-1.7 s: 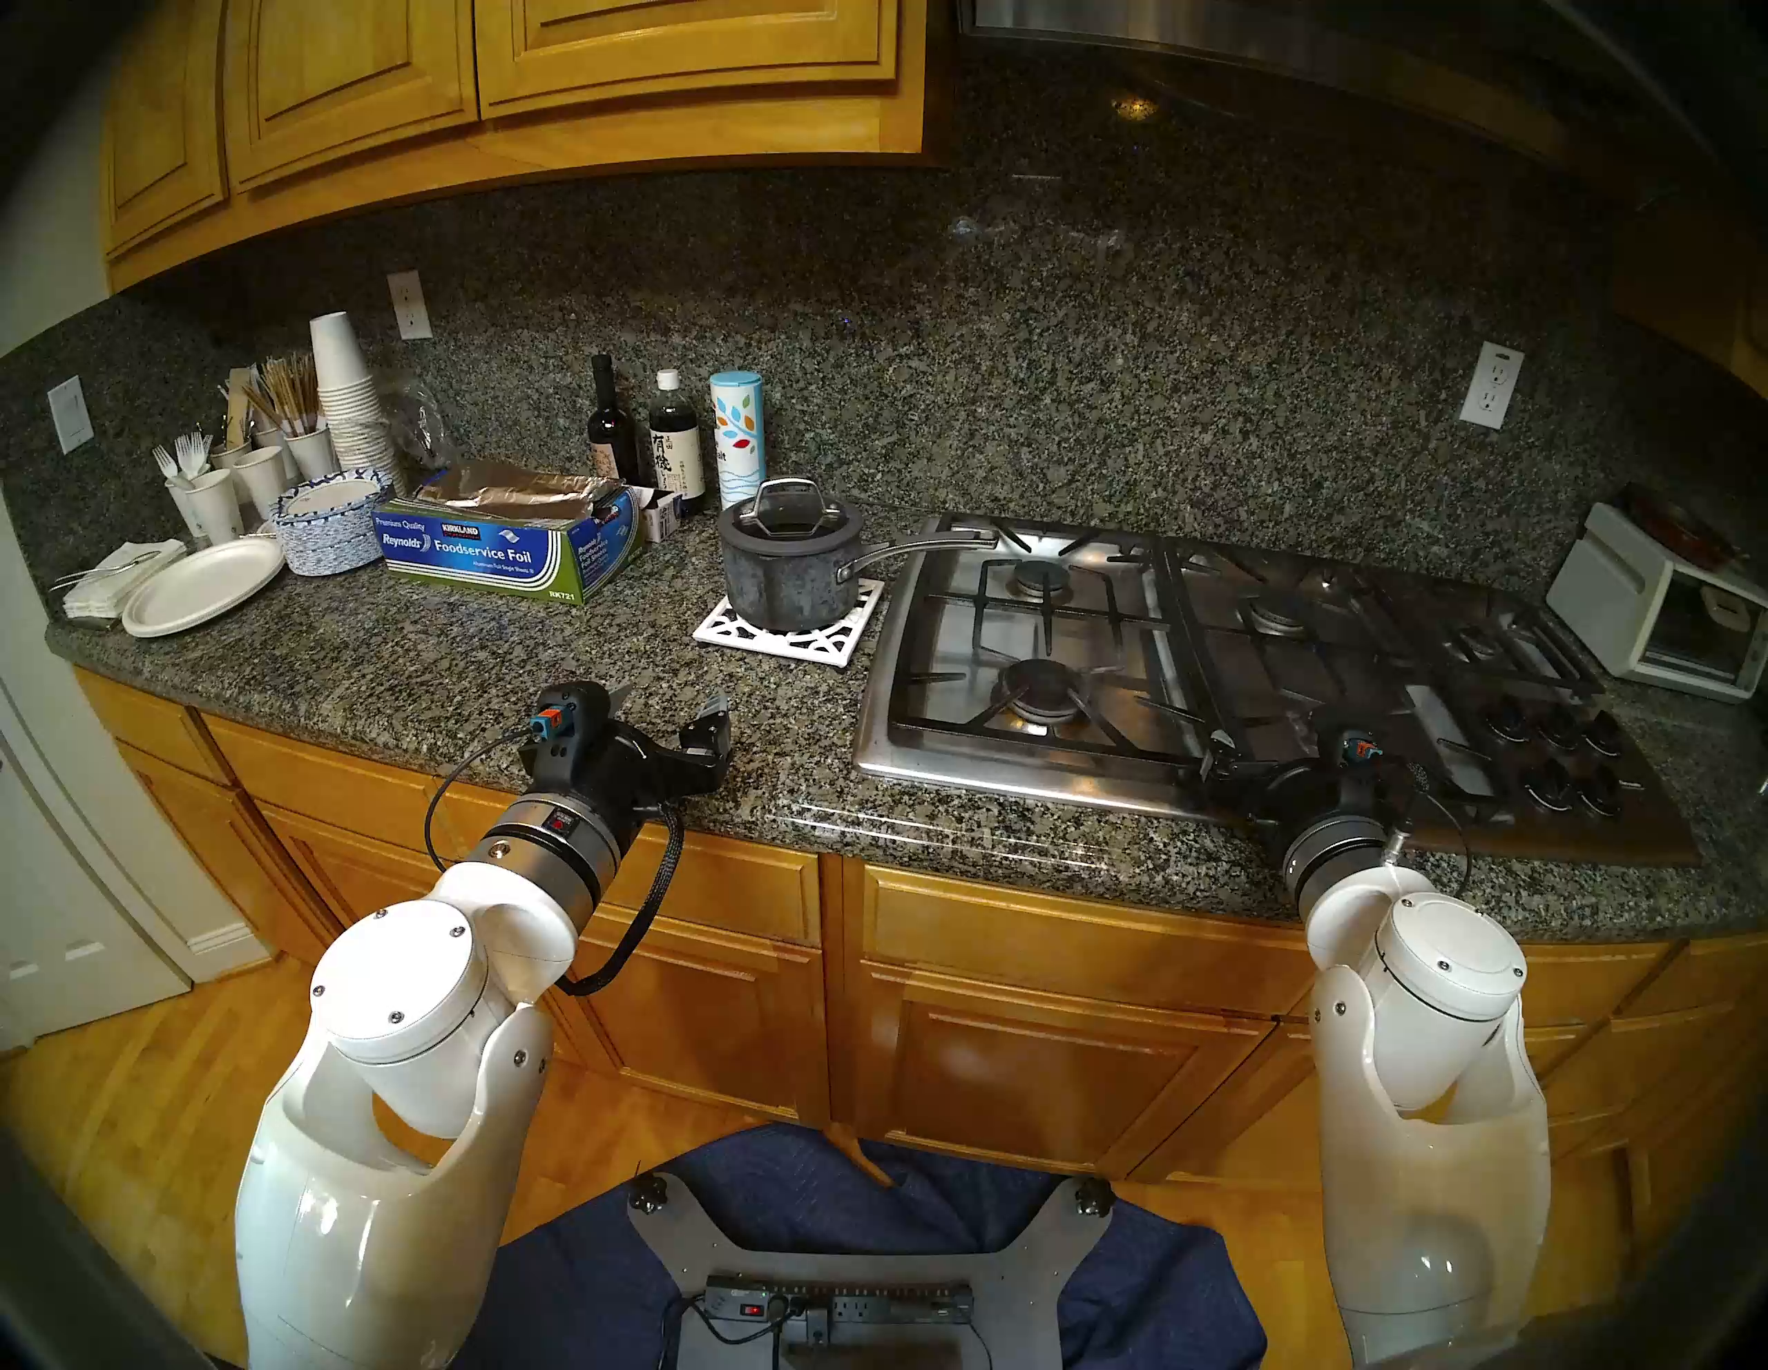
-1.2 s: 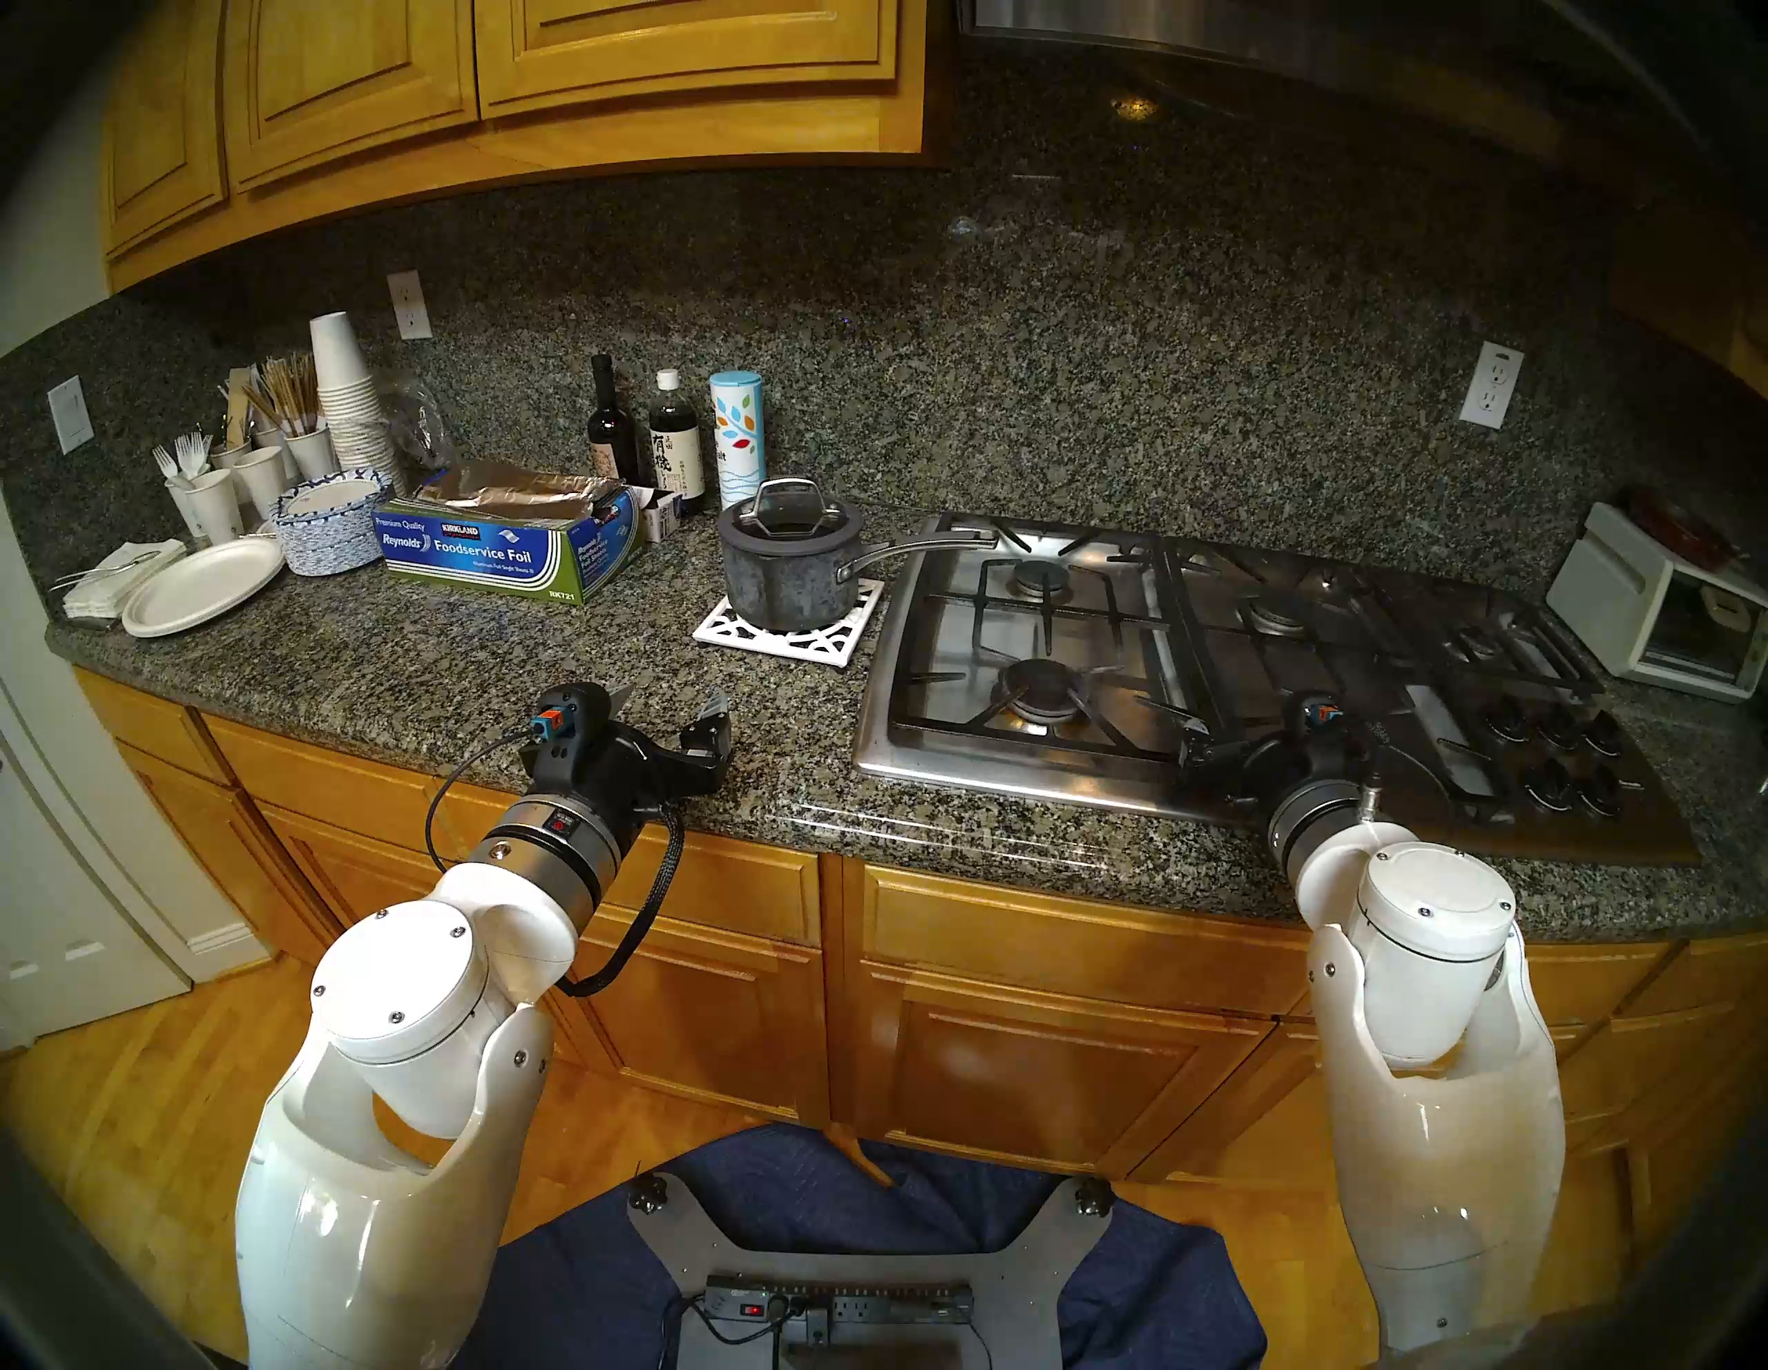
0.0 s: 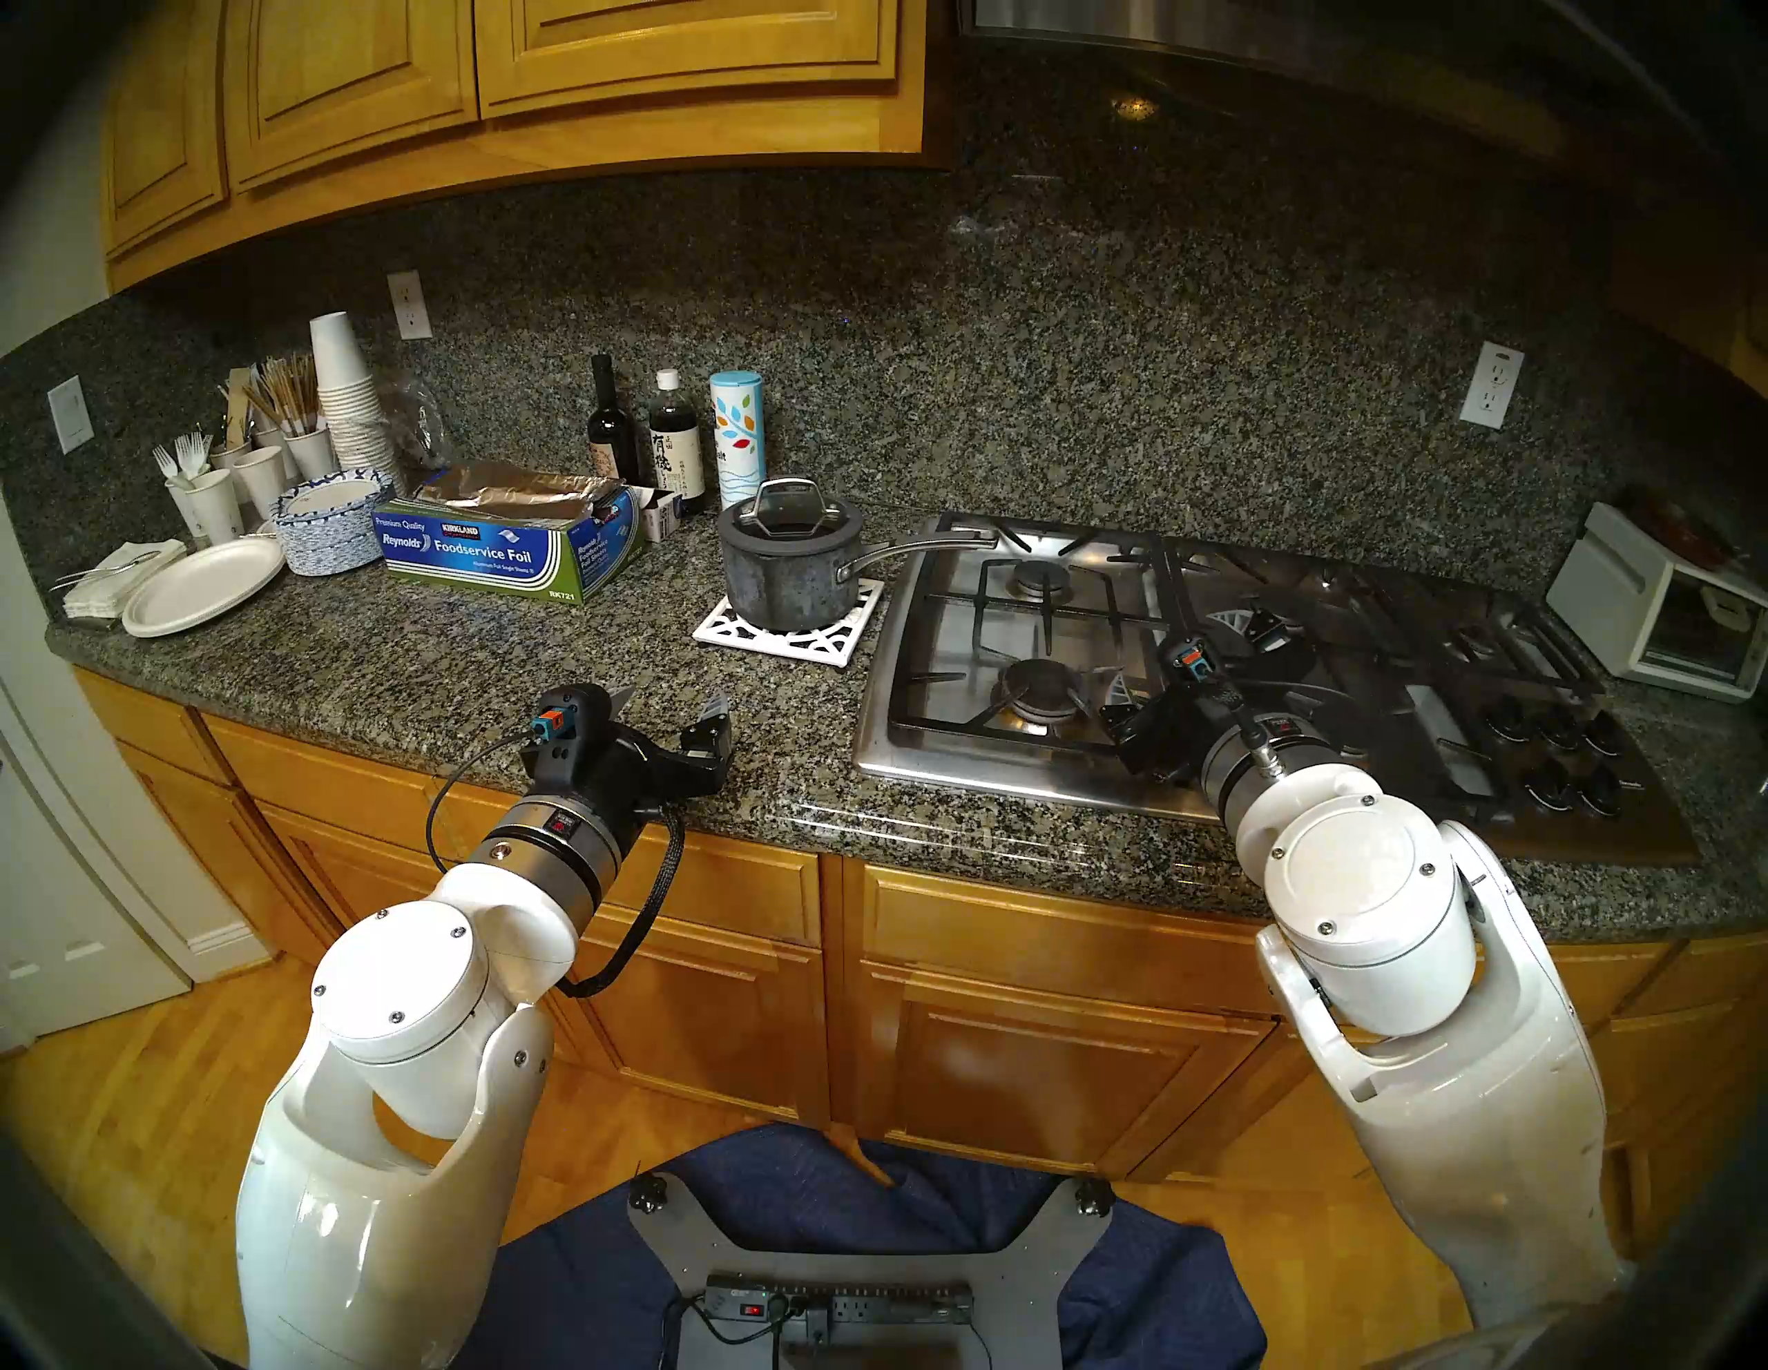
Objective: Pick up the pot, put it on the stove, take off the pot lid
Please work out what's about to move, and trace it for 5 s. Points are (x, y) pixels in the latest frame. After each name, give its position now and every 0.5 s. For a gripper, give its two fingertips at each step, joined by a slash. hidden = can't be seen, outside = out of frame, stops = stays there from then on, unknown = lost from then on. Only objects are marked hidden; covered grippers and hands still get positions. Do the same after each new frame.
robot's right gripper: (1226, 641)/(1137, 697) (1189, 609)/(1115, 680) (1166, 586)/(1100, 659) (1137, 578)/(1077, 652) (1086, 559)/(1032, 634) (1038, 554)/(1000, 632) (996, 523)/(966, 602) (960, 520)/(938, 598) (919, 513)/(902, 590) (917, 515)/(906, 588) (886, 504)/(876, 577)

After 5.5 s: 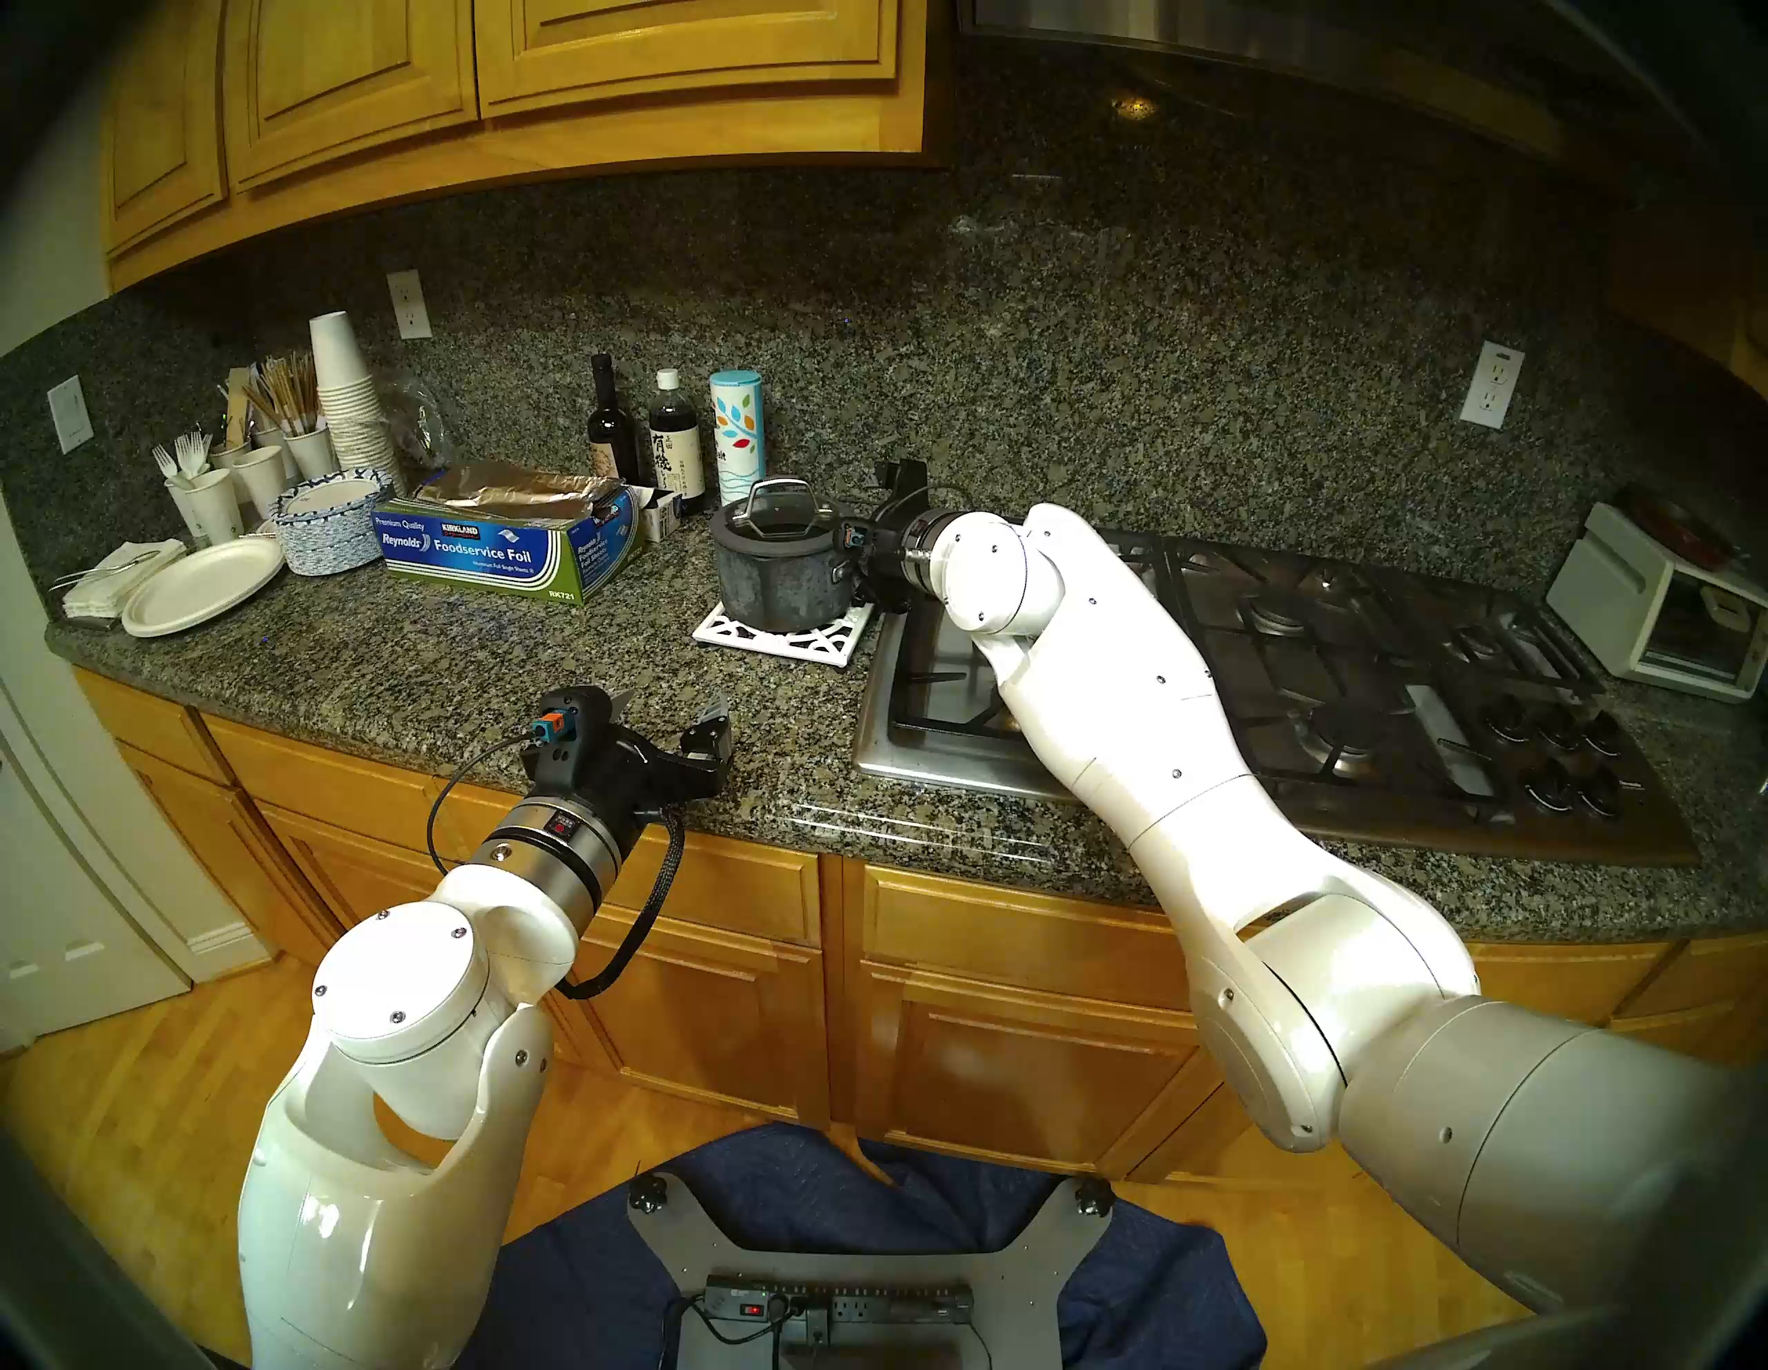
dark grey saucepan: (790, 572) (784, 570) (784, 572) (808, 563) (841, 553) (876, 543) (912, 533) (932, 539) (953, 545) (966, 552) (974, 562)
pot lid with metal handle: (779, 514) (775, 512) (776, 514) (797, 505) (832, 496) (870, 487) (909, 478) (930, 484) (950, 489) (963, 497) (971, 506)
robot's right gripper: (878, 492)/(866, 566) (874, 536)/(870, 562) (875, 546)/(873, 554) (897, 536)/(896, 544) (920, 506)/(918, 514) (971, 500)/(969, 508) (1008, 512)/(1006, 520) (1033, 520)/(1030, 527) (1055, 525)/(1052, 533) (1061, 542)/(1059, 549) (1068, 549)/(1065, 557)

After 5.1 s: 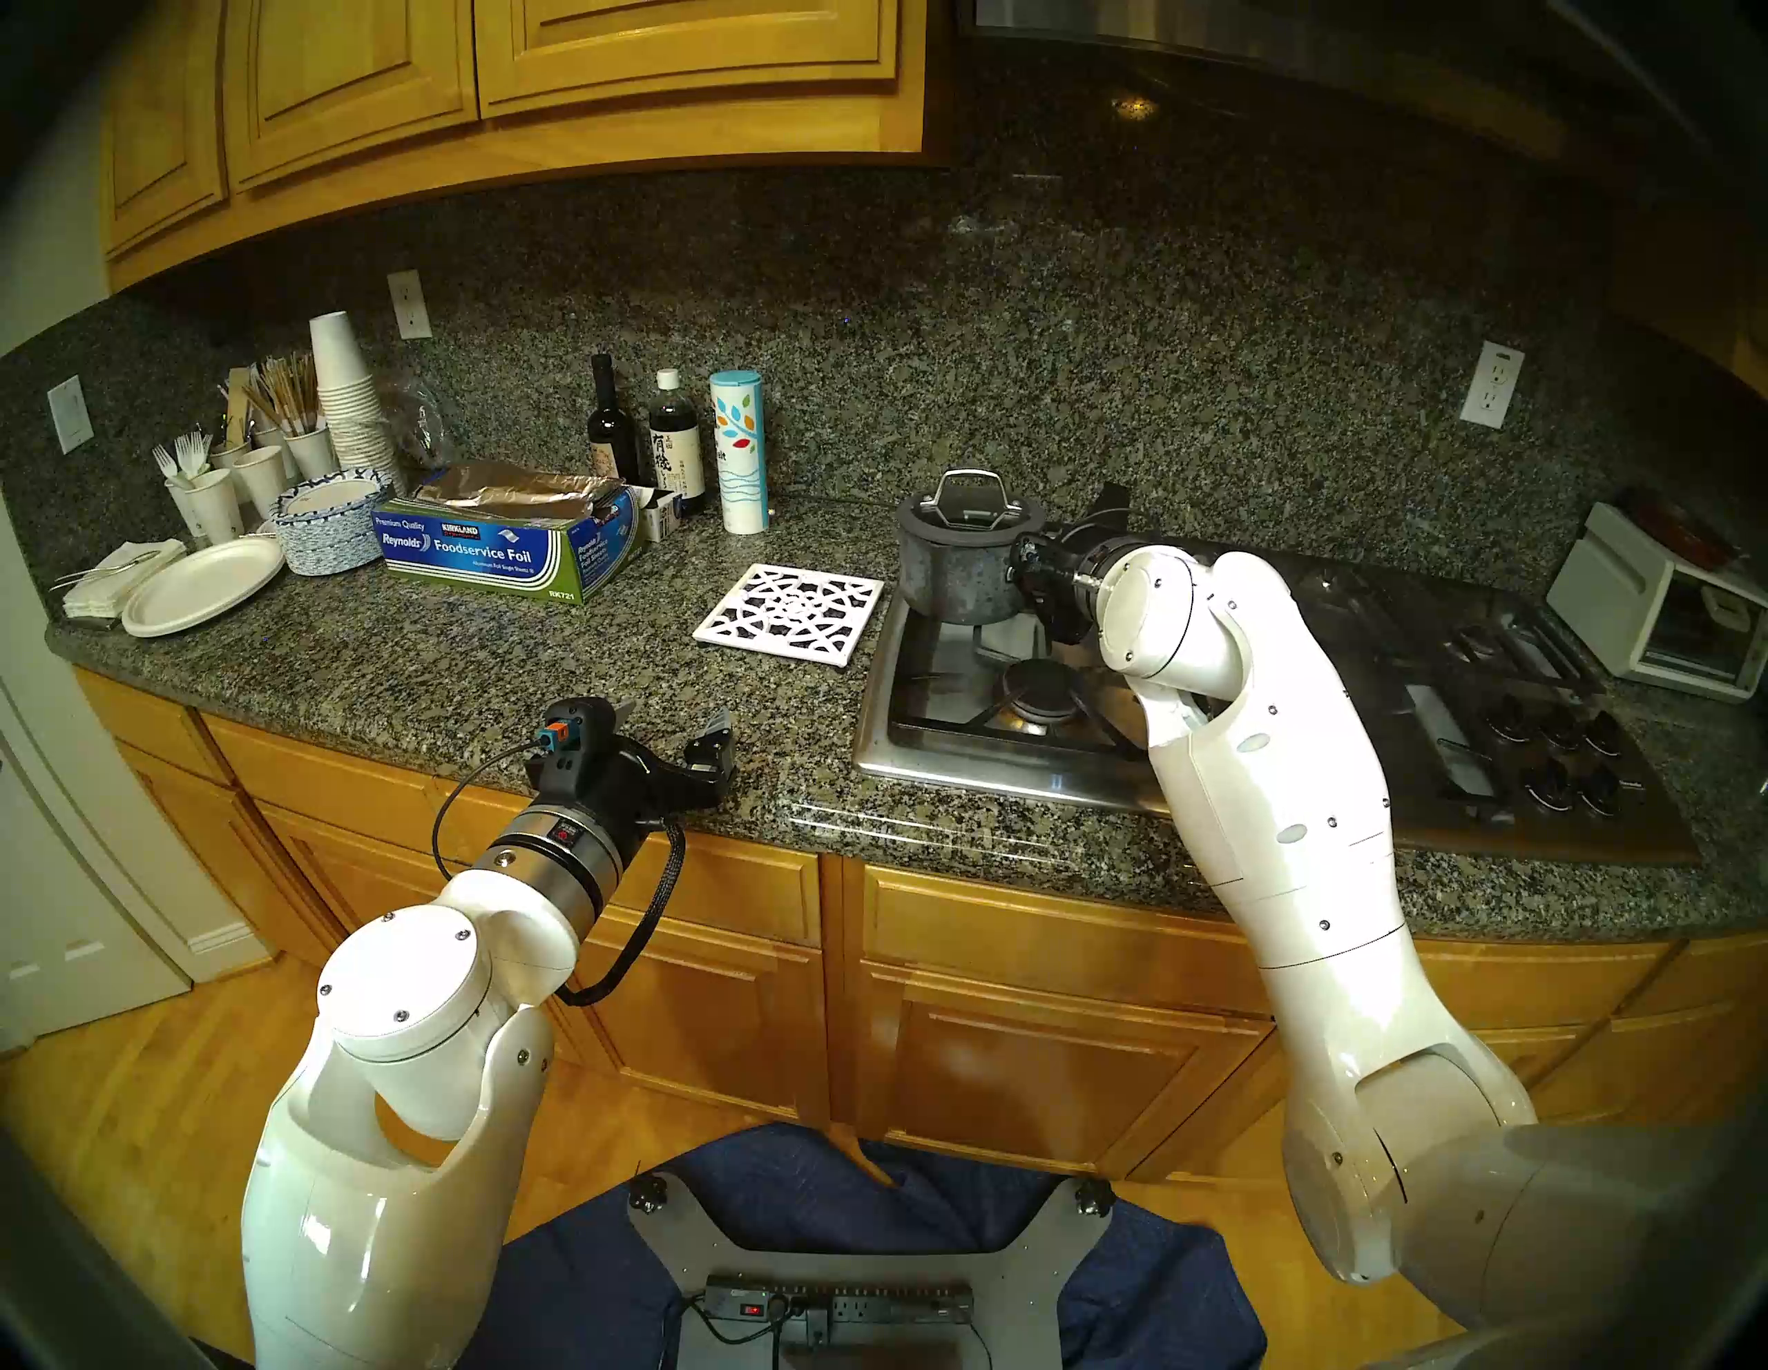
dark grey saucepan: (975, 563) (993, 569) (1002, 577) (1004, 587) (1017, 597) (1035, 607) (1054, 617) (1061, 630) (1063, 639) stops
pot lid with metal handle: (972, 508) (992, 514) (1003, 522) (1005, 530) (1017, 539) (1035, 549) (1054, 559) (1060, 569) stops
robot's right gripper: (1070, 550)/(1067, 557) (1087, 556)/(1084, 563) (1101, 573)/(1098, 580) (1101, 586)/(1097, 593) (1118, 597)/(1114, 604) (1144, 613)/(1140, 619) (1153, 629)/(1149, 635) (1157, 645)/(1153, 652) (1215, 578)/(1160, 662) (1248, 547)/(1183, 636) (1230, 638)/(1173, 725)

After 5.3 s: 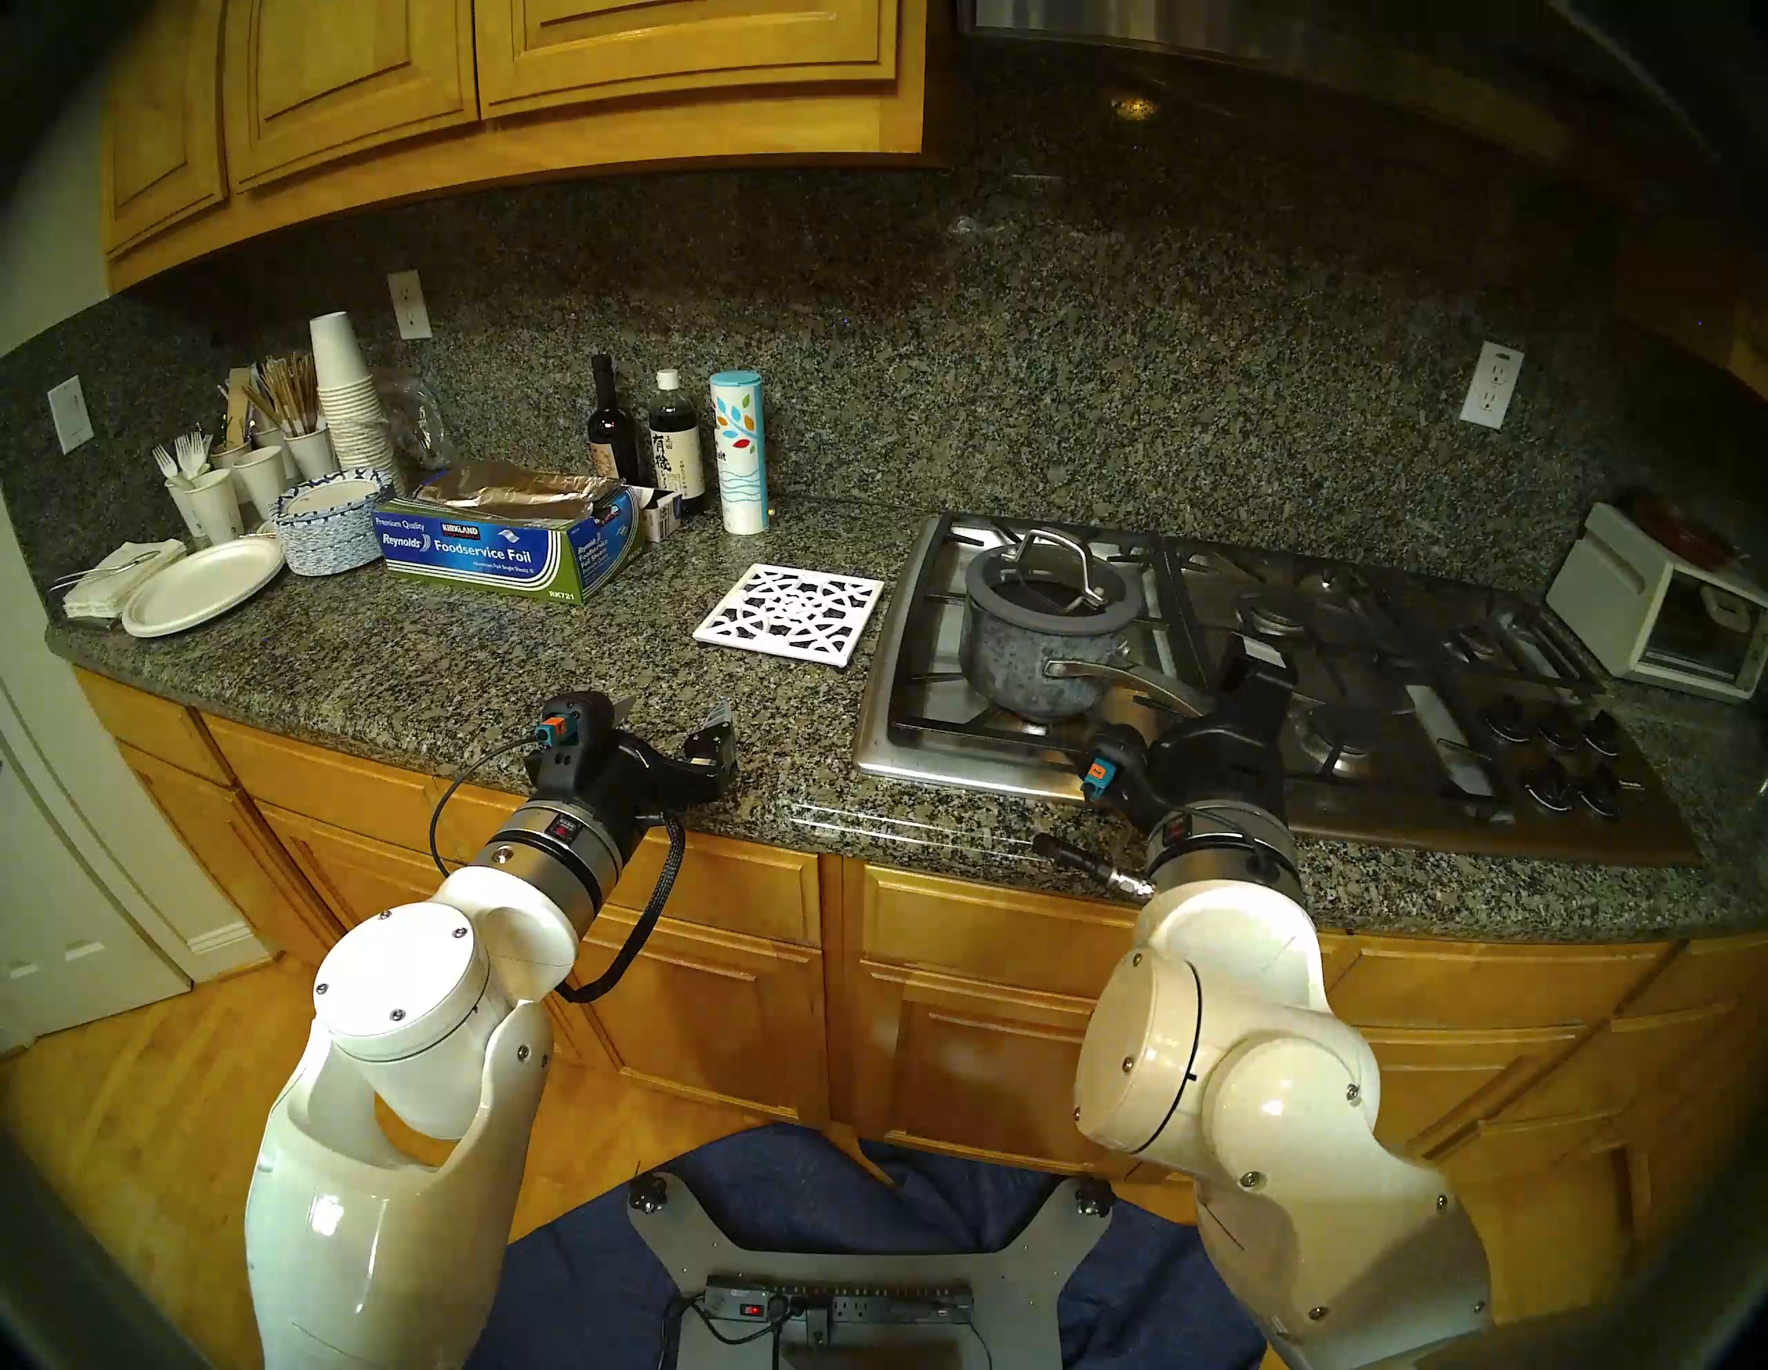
robot's left gripper: (610, 720)/(704, 726) (610, 720)/(703, 726) (609, 720)/(702, 726) (609, 721)/(702, 726) (609, 721)/(702, 726) (609, 721)/(702, 726) (609, 721)/(702, 726) (608, 721)/(702, 726) (608, 721)/(702, 726) (638, 725)/(732, 734) (642, 694)/(739, 710)
robot's right gripper: (1240, 673)/(1187, 761) (1276, 687)/(1227, 774) (1309, 697)/(1263, 783) (1352, 702)/(1306, 787) (1412, 698)/(1364, 783) (1442, 699)/(1393, 783) (1455, 701)/(1404, 785) (1463, 705)/(1410, 789) (1468, 709)/(1414, 792) stops

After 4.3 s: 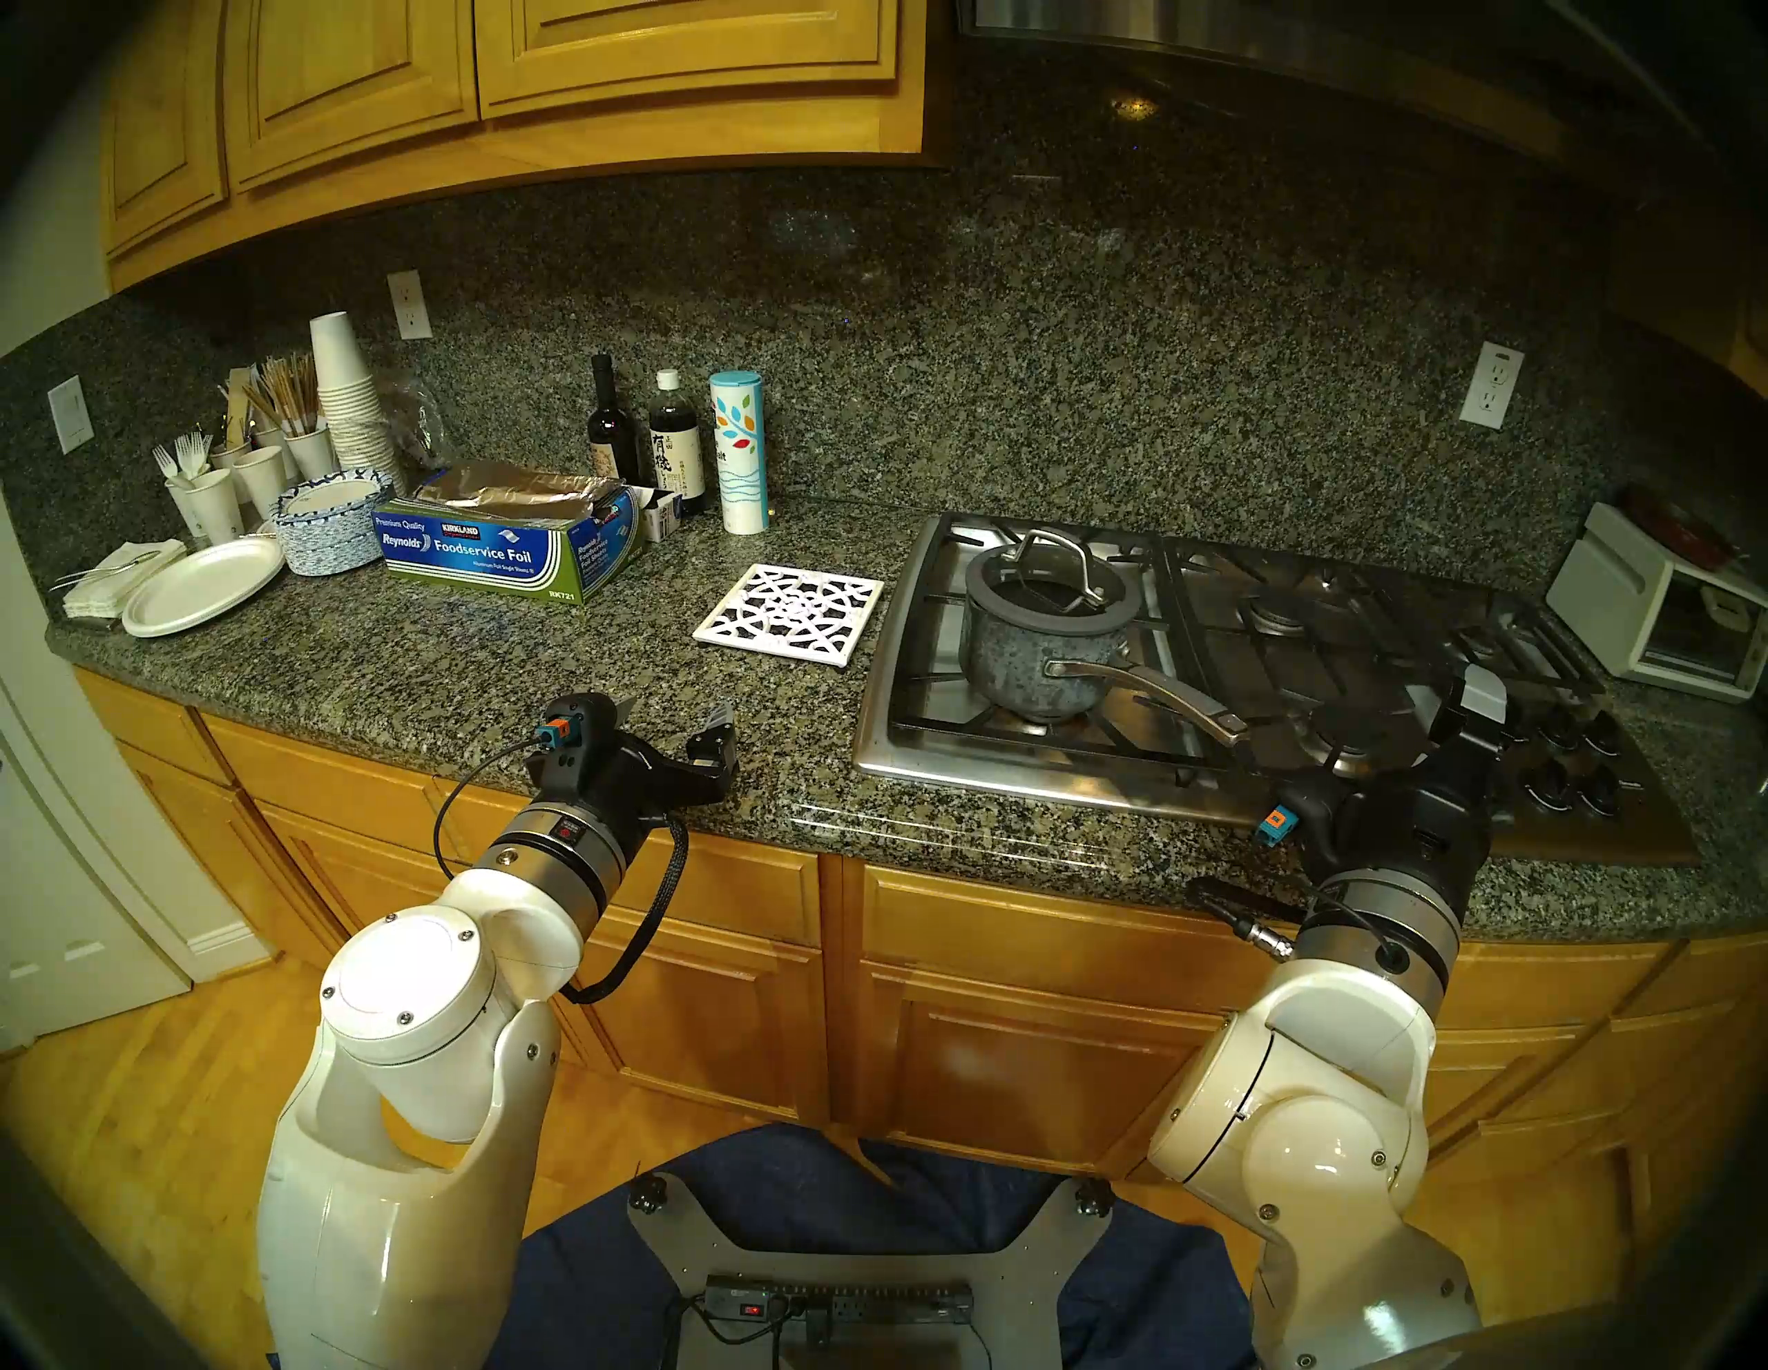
robot's left gripper: (613, 722)/(707, 728) (653, 718)/(747, 731) (615, 645)/(715, 667) (601, 558)/(706, 598) (618, 501)/(717, 566) (657, 480)/(737, 567) (688, 485)/(745, 581) (720, 478)/(764, 579) (785, 486)/(814, 591) (820, 462)/(841, 571) (844, 471)/(854, 577)

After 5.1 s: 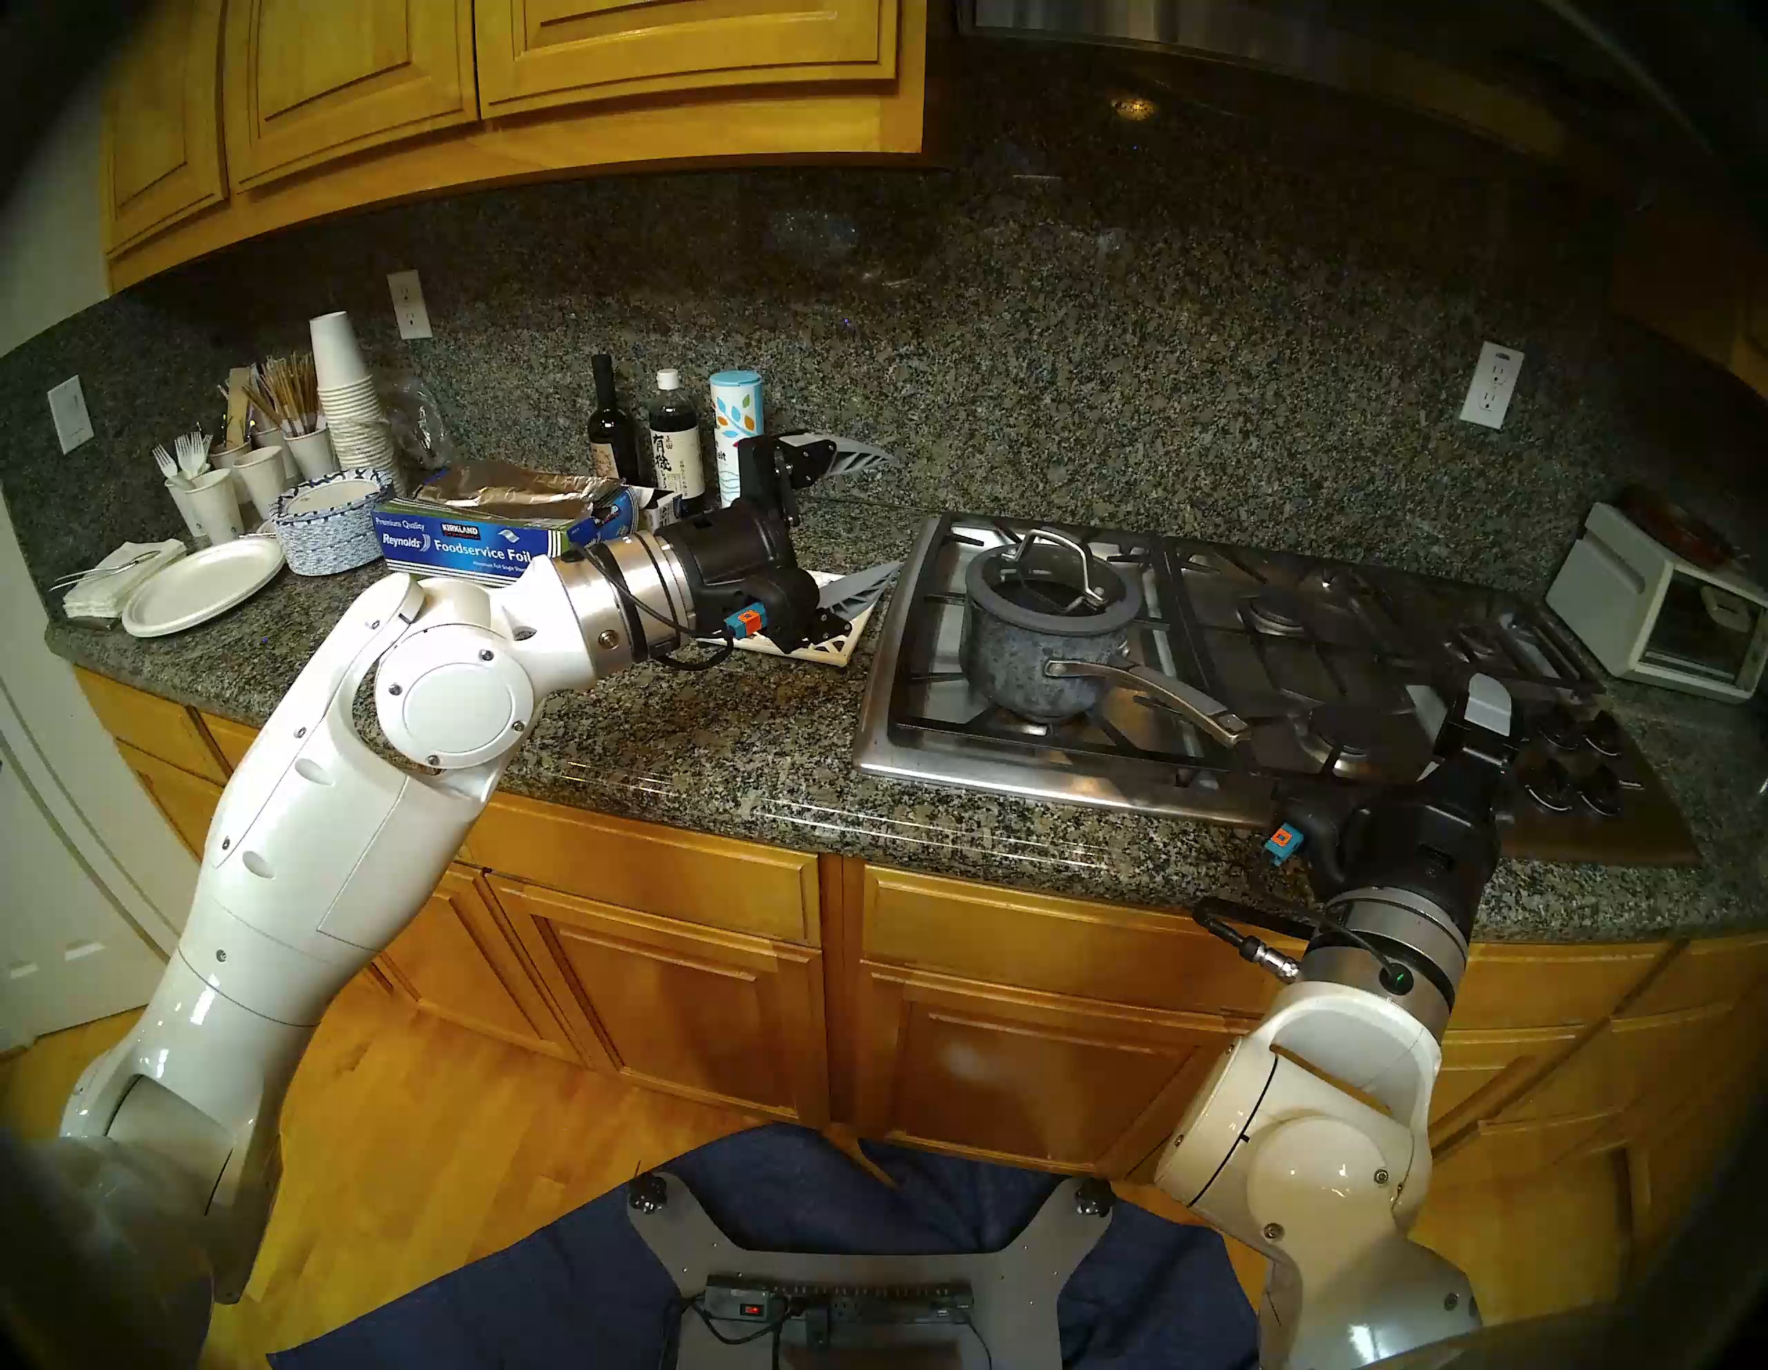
robot's left gripper: (847, 474)/(856, 579) (890, 490)/(891, 592) (933, 468)/(928, 571) (955, 454)/(945, 557) (976, 464)/(958, 563) (1004, 464)/(978, 560) (1032, 445)/(1003, 543) (1055, 458)/(1022, 553) (1066, 464)/(1031, 558) stops

